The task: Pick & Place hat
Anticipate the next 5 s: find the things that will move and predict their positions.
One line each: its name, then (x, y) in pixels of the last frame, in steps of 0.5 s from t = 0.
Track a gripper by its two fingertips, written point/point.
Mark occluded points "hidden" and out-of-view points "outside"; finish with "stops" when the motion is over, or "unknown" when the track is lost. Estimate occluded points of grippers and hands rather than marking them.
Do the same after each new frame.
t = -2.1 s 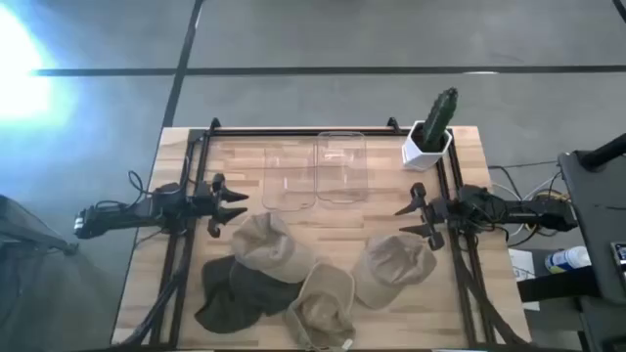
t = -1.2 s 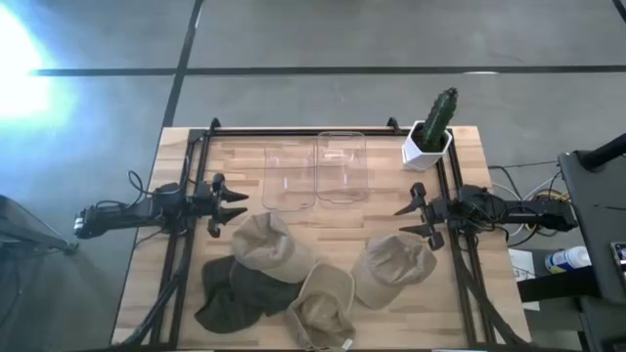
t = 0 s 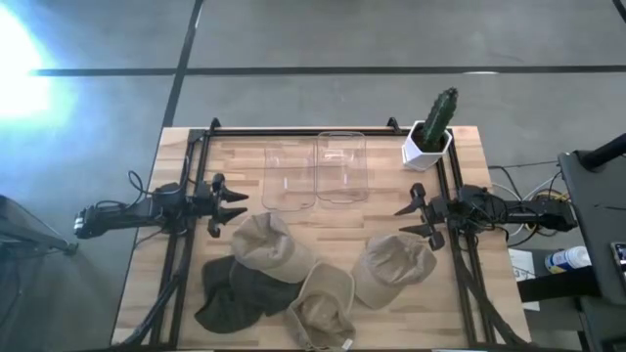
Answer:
tan cap with white tag: (322, 308) (322, 308) (322, 308) (322, 308) (322, 308) (321, 307) (319, 304) (318, 302) (325, 259) (333, 206) (340, 165)
beige cap: (272, 247) (272, 247) (272, 247) (272, 247) (272, 247) (271, 247) (265, 245) (259, 244) stops
tan cap: (392, 269) (392, 269) (392, 269) (392, 269) (392, 269) (390, 267) (384, 260) (378, 253) (376, 250) stops
robot's right gripper: (399, 229)/(395, 216) (398, 222)/(394, 218) (396, 210)/(392, 212) (386, 257)/(388, 259) (360, 298)/(367, 297) (347, 291)/(355, 292) (338, 282)/(347, 283) (336, 283)/(337, 283) (344, 240)/(344, 240) (371, 150)/(371, 150) (356, 172)/(356, 172)

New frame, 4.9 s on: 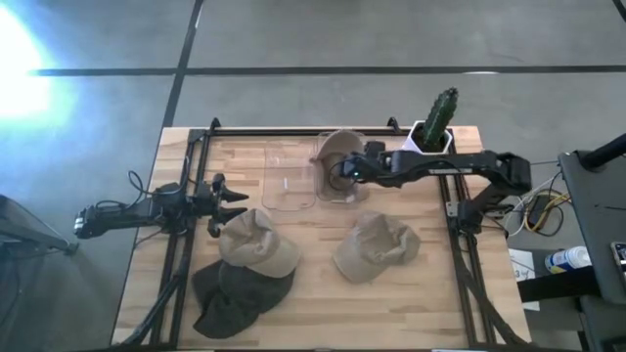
beige cap: (258, 243) (258, 243) (258, 243) (258, 243) (258, 243) (256, 242) (248, 238) (248, 233) (283, 200) (319, 165) (349, 142)
robot's left gripper: (248, 199)/(247, 209) (248, 199)/(247, 209) (248, 199)/(247, 209) (247, 196)/(248, 207) (248, 199)/(246, 203) (249, 206)/(248, 204) (247, 221)/(244, 222) (250, 239)/(249, 240) (252, 239)/(254, 241) (259, 229)/(256, 231) (260, 222)/(256, 224)
robot's right gripper: (358, 166)/(358, 166) (357, 180)/(361, 180) (358, 198)/(364, 193) (365, 257)/(370, 252) (326, 267)/(331, 266) (292, 266)/(298, 266) (279, 246)/(284, 246) (278, 232)/(281, 232) (282, 236)/(282, 236) (315, 210)/(315, 210) (364, 155)/(364, 155)

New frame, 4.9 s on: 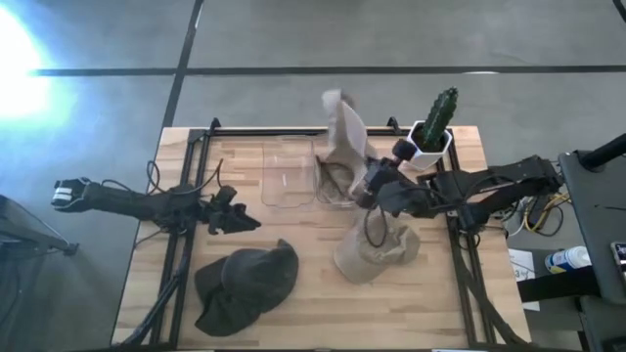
tan cap with white tag: (345, 173) (353, 174) (357, 176) stops
beige cap: (348, 137) (354, 165) (357, 179) stops
tan cap: (376, 246) (376, 246) (376, 248) (376, 248) (375, 248) (369, 247) (356, 244) (348, 242) (349, 243) (350, 241) (348, 233)
clear plastic container: (340, 170) (349, 169) (355, 172) stops
robot's left gripper: (260, 223)/(255, 226) (262, 218)/(259, 220) (264, 215)/(262, 217) (265, 215)/(263, 217) (267, 216)/(265, 218) (268, 217)/(267, 218) (271, 212)/(272, 213) (288, 230)/(290, 238) (305, 239)/(306, 251) (318, 239)/(317, 250) (324, 246)/(324, 246)
robot's right gripper: (364, 156)/(364, 156) (368, 194)/(368, 194) (373, 198)/(373, 197) (370, 206)/(367, 197) (384, 253)/(383, 242) (365, 266)/(367, 256) (338, 253)/(343, 248) (338, 252)/(343, 249) (338, 254)/(343, 251) (337, 258)/(342, 255) (334, 259)/(339, 255)

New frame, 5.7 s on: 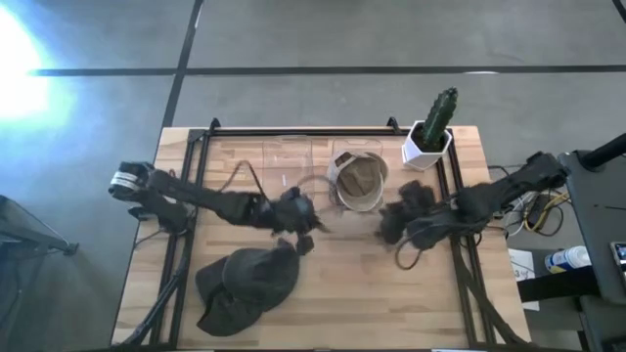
beige cap: (357, 181) (358, 169) stops
tan cap: (346, 223) (358, 154) (359, 138) (356, 145) (356, 149) (356, 154) (356, 154) (356, 155) (356, 158) (358, 161) (359, 162)
robot's left gripper: (324, 219)/(324, 219) (322, 174)/(322, 174) (326, 162)/(327, 162) (335, 170)/(335, 170) (340, 173)/(341, 173) (340, 184)/(342, 183) (342, 184)/(345, 184) (333, 188)/(337, 190) (297, 184)/(302, 188) (278, 190)/(282, 193) (253, 236)/(255, 241)
robot's right gripper: (380, 210)/(385, 205) (389, 191)/(395, 187) (390, 197)/(396, 194) (389, 191)/(396, 190) (381, 181)/(387, 181) (380, 186)/(386, 185) (377, 181)/(383, 180) (359, 151)/(365, 150) (354, 168)/(359, 165) (357, 162)/(363, 159) (360, 176)/(365, 172)

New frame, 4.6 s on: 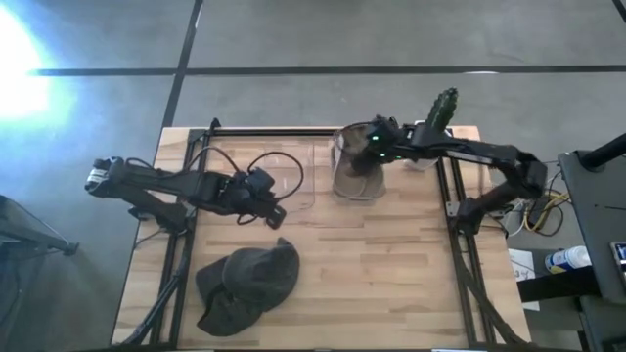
dark gray cap: (251, 277) (251, 277) (251, 277) (254, 277) (259, 280) (261, 282) (273, 270) (276, 198) (281, 165) (291, 177) (290, 179)
dark gray cap: (230, 303) (230, 303) (230, 303) (232, 303) (234, 302) (237, 302) (238, 296) (239, 290) stops
robot's left gripper: (275, 194)/(279, 198) (246, 242)/(248, 247) (223, 257)/(227, 260) (227, 265)/(231, 267) (237, 264)/(241, 266) (254, 270)/(257, 272) (263, 271)/(263, 271) (255, 209)/(255, 209) (270, 179)/(270, 179) (291, 188)/(292, 189) (283, 190)/(288, 194)
robot's right gripper: (360, 158)/(366, 155) (357, 188)/(362, 183) (335, 247)/(339, 242) (305, 261)/(310, 259) (298, 270)/(303, 268) (290, 273)/(295, 271) (297, 267)/(301, 263) (328, 208)/(334, 203) (340, 202)/(346, 197) (343, 209)/(349, 205) (343, 211)/(349, 206)

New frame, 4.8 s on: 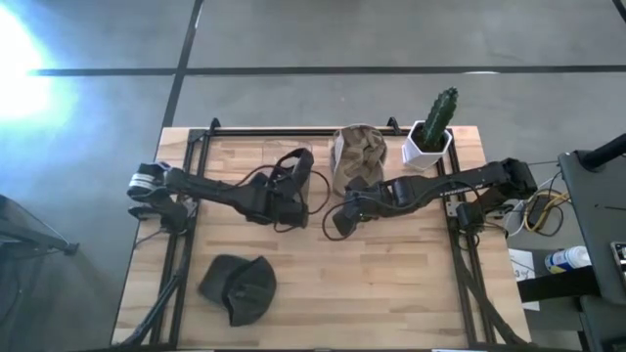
dark gray cap: (240, 288) (240, 288) (240, 288) (240, 288) (255, 267) (267, 252) (268, 252) (270, 252) (273, 251) (275, 251) (278, 257)
robot's left gripper: (285, 191)/(289, 193) (277, 189)/(282, 193) (246, 224)/(251, 230) (234, 270)/(238, 275) (266, 272)/(269, 274) (282, 231)/(284, 234) (248, 237)/(251, 243) (234, 255)/(238, 259) (239, 233)/(244, 235) (245, 236)/(249, 240) (252, 244)/(254, 247)
robot's right gripper: (344, 210)/(349, 206) (343, 212)/(349, 207) (325, 237)/(329, 232) (305, 259)/(309, 255) (300, 257)/(304, 254) (298, 249)/(302, 246) (292, 257)/(295, 254) (296, 262)/(301, 259) (302, 262)/(306, 259) (304, 266)/(307, 262) (305, 267)/(307, 262)

